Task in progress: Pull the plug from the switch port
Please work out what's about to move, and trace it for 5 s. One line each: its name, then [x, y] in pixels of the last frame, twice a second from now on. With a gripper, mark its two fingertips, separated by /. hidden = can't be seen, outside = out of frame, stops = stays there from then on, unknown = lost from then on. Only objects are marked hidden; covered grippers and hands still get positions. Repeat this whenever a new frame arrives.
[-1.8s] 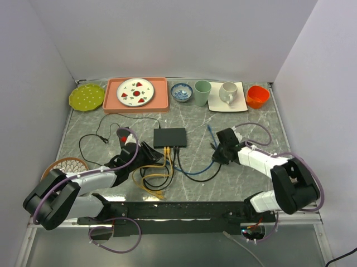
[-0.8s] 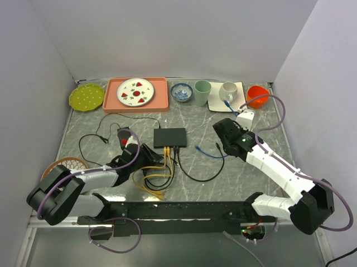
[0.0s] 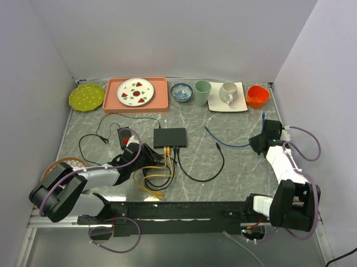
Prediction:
blue ethernet cable: [240, 136] [230, 132] stops
robot's left gripper: [159, 161]/[163, 157] [160, 161]/[164, 157] [156, 149]/[161, 145] [149, 136]/[153, 131] [150, 142]/[154, 137] [147, 142]/[151, 137] [163, 138]/[166, 135] stops
robot's right gripper: [251, 144]/[251, 144] [237, 125]/[243, 135] [201, 126]/[208, 130] [181, 145]/[186, 148] [177, 146]/[182, 149] [177, 141]/[182, 144] [177, 142]/[181, 145] [177, 141]/[180, 144] stops

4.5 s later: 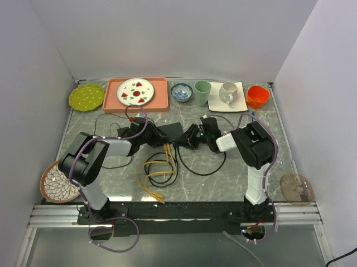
short black ethernet cable: [203, 160] [203, 160] [203, 160] [203, 160] [203, 160] [204, 162] [216, 158] [233, 155] [240, 164] stops
robot's left gripper: [165, 138]/[168, 135] [165, 138]/[168, 135] [165, 138]/[168, 135] [165, 138]/[168, 136] [171, 145]/[174, 142] [171, 145]/[174, 143] [169, 143]/[172, 140] [165, 144]/[169, 140] [156, 141]/[160, 135] [152, 142]/[156, 138] [156, 140]/[160, 135]
robot's right gripper: [175, 141]/[178, 144] [176, 141]/[177, 143] [176, 142]/[177, 143] [177, 143]/[177, 144] [177, 143]/[177, 144] [178, 147]/[178, 148] [192, 137]/[192, 137] [231, 123]/[231, 123] [220, 121]/[228, 127] [180, 142]/[187, 144] [173, 147]/[178, 149]

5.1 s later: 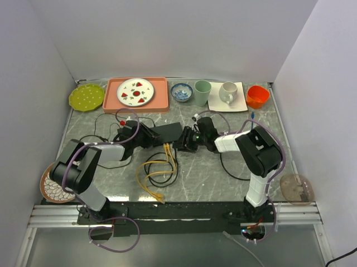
long coiled black ethernet cable: [162, 169] [162, 169] [162, 169] [162, 169] [161, 169] [161, 169] [162, 169] [163, 170] [186, 159] [220, 152] [226, 156]
robot's left gripper: [157, 139]/[160, 135] [158, 139]/[161, 135] [158, 139]/[162, 135] [159, 139]/[162, 135] [160, 138]/[163, 135] [161, 139]/[164, 135] [169, 144]/[172, 141] [170, 143]/[173, 139] [157, 132]/[161, 127] [152, 139]/[156, 134] [150, 139]/[154, 134]
robot's right gripper: [173, 146]/[178, 149] [171, 143]/[174, 145] [173, 141]/[175, 144] [173, 141]/[175, 144] [173, 142]/[174, 143] [173, 142]/[173, 143] [173, 143]/[174, 144] [178, 149]/[179, 150] [207, 123]/[207, 123] [245, 124]/[248, 126] [215, 118]/[226, 123]

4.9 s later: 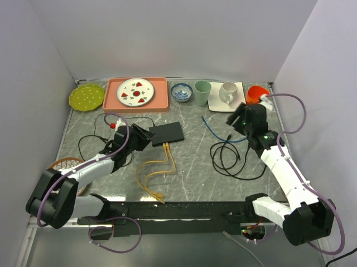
robot's left gripper: [151, 139]/[155, 134] [148, 137]/[151, 132] [156, 137]/[159, 134] [158, 138]/[161, 134] [159, 138]/[161, 134] [159, 138]/[161, 134] [159, 138]/[161, 134] [159, 138]/[161, 134] [159, 138]/[161, 135] [159, 139]/[162, 135] [162, 140]/[164, 136]
robot's right gripper: [228, 118]/[240, 125] [178, 140]/[186, 142] [170, 143]/[176, 146] [168, 142]/[173, 144] [167, 142]/[170, 144] [166, 143]/[168, 144] stops

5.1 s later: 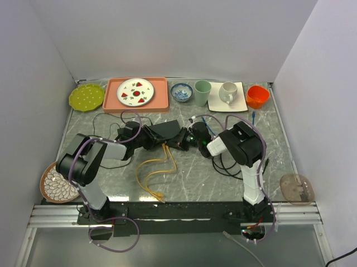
yellow ethernet cable: [160, 174] [167, 177] [190, 164] [219, 150] [224, 152] stops
robot's left gripper: [162, 142]/[165, 138] [163, 141]/[165, 138] [147, 124]/[150, 119] [146, 131]/[149, 126] [144, 135]/[147, 129] [151, 134]/[155, 130] [155, 137]/[158, 133] stops
robot's right gripper: [167, 145]/[167, 145] [175, 153]/[175, 153] [202, 126]/[203, 127] [242, 119]/[243, 119] [222, 119]/[232, 125] [181, 139]/[188, 141] [166, 144]/[172, 146] [164, 142]/[169, 144] [162, 141]/[166, 143] [161, 142]/[163, 144] [162, 143]/[163, 143]

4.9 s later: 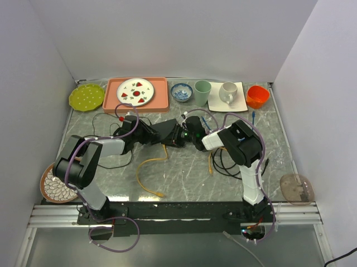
yellow ethernet cable: [151, 170] [151, 170] [151, 170] [151, 170] [151, 172] [165, 166] [209, 125] [210, 142] [206, 149] stops
robot's left gripper: [156, 136]/[158, 133] [155, 137]/[158, 134] [159, 145]/[162, 141] [157, 144]/[160, 141] [158, 143]/[161, 140] [153, 135]/[156, 131] [151, 144]/[153, 140] [151, 147]/[154, 143] [142, 141]/[145, 136] [141, 138]/[143, 134] [147, 150]/[149, 146]
robot's right gripper: [162, 143]/[163, 143] [162, 143]/[163, 143] [162, 143]/[162, 143] [162, 143]/[163, 144] [162, 147]/[163, 147] [180, 133]/[181, 133] [233, 109]/[234, 109] [234, 132]/[248, 142] [198, 120]/[211, 123] [178, 117]/[178, 117] [172, 115]/[172, 115]

